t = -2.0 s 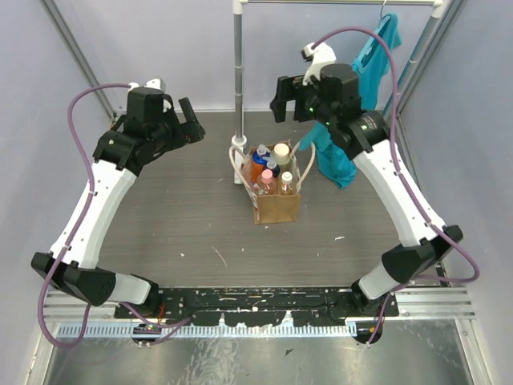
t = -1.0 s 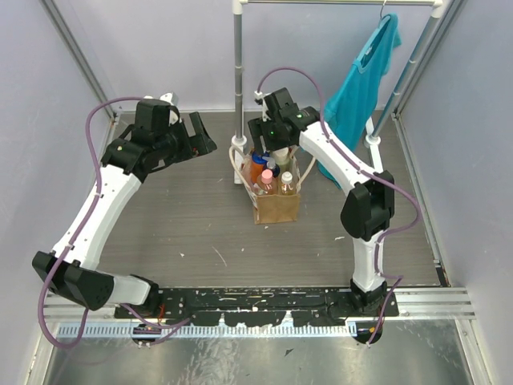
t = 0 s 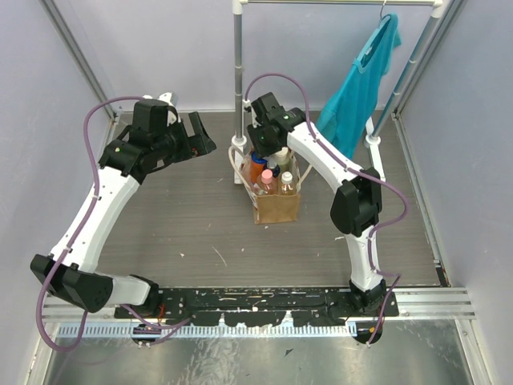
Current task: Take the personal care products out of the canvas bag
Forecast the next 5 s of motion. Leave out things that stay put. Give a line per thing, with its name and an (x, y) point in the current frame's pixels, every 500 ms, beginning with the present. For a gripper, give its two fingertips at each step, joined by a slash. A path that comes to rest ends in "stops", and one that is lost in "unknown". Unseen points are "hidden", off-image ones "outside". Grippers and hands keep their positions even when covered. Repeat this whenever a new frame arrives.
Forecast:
orange pump bottle with bright blue top: (258, 167) (257, 165) (257, 165) (257, 165) (257, 167) (228, 162) (234, 184) (264, 223) (305, 212) (341, 214) (339, 214)
left gripper: (193, 112)/(215, 147) (192, 112)/(214, 148) (192, 113)/(214, 148) (193, 114)/(214, 149) (191, 115)/(212, 150) (182, 114)/(202, 150) (169, 110)/(195, 142) (187, 109)/(212, 142) (234, 118)/(248, 153) (272, 141)/(267, 175) (272, 157)/(265, 178)
right gripper: (257, 156)/(267, 153) (256, 152)/(266, 150) (255, 152)/(266, 150) (255, 152)/(266, 150) (255, 155)/(266, 152) (219, 156)/(232, 151) (225, 173)/(238, 168) (257, 214)/(269, 210) (302, 201)/(314, 198) (335, 203)/(348, 201) (330, 203)/(351, 201)

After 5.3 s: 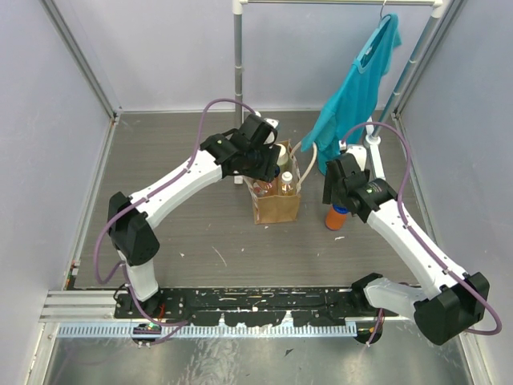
peach bottle with pink cap: (265, 188) (262, 183) (249, 168) (224, 164) (213, 189) (217, 202) stops
clear amber bottle with white cap: (286, 189) (286, 189) (286, 189) (286, 189) (287, 186) (293, 174) (319, 163) (336, 176) (336, 191) stops
left gripper: (273, 166)/(264, 179) (267, 164)/(258, 173) (250, 150)/(239, 156) (223, 144)/(211, 150) (217, 171)/(203, 174) (220, 189)/(205, 191) (223, 152)/(217, 175) (242, 114)/(244, 156) (272, 122)/(268, 158) (281, 147)/(272, 167) (279, 164)/(268, 171)
right gripper: (327, 203)/(353, 201) (311, 197)/(333, 194) (288, 191)/(303, 188) (281, 185)/(294, 183) (282, 179)/(295, 177) (288, 162)/(300, 160) (317, 148)/(329, 147) (333, 161)/(345, 161) (332, 178)/(345, 178) (328, 182)/(347, 182) (323, 182)/(348, 181)

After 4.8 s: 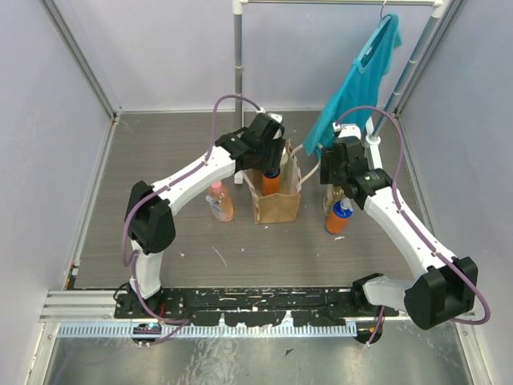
orange pump bottle with navy top: (271, 180) (273, 180) (273, 180) (265, 164) (247, 137) (208, 133) (194, 156) (193, 175) (197, 184) (200, 188) (200, 188)
left gripper: (278, 164)/(268, 171) (281, 165)/(270, 171) (282, 165)/(270, 171) (274, 150)/(263, 154) (256, 125)/(244, 127) (219, 120)/(206, 121) (203, 143)/(190, 146) (200, 163)/(187, 165) (203, 172)/(190, 174) (202, 166)/(194, 175) (190, 126)/(203, 160)
right gripper: (324, 183)/(350, 182) (320, 178)/(344, 177) (316, 174)/(338, 173) (311, 171)/(331, 170) (301, 165)/(320, 164) (287, 157)/(306, 156) (272, 154)/(292, 152) (262, 157)/(288, 149) (265, 154)/(293, 146) (266, 163)/(287, 156) (267, 161)/(284, 157)

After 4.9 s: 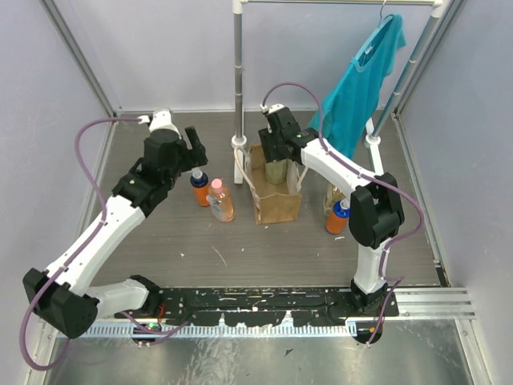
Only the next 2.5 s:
pale green bottle with cream cap: (276, 164) (274, 168) (246, 167) (258, 208) (268, 223) (271, 228)
tan canvas bag: (273, 184) (273, 184) (274, 184) (276, 178) (278, 169) (278, 167)
left gripper: (190, 128)/(203, 162) (188, 117)/(202, 154) stops
right gripper: (268, 160)/(285, 156) (265, 164)/(282, 159) (248, 162)/(262, 156) (255, 202)/(271, 194) (261, 219)/(277, 211) (263, 224)/(279, 217)

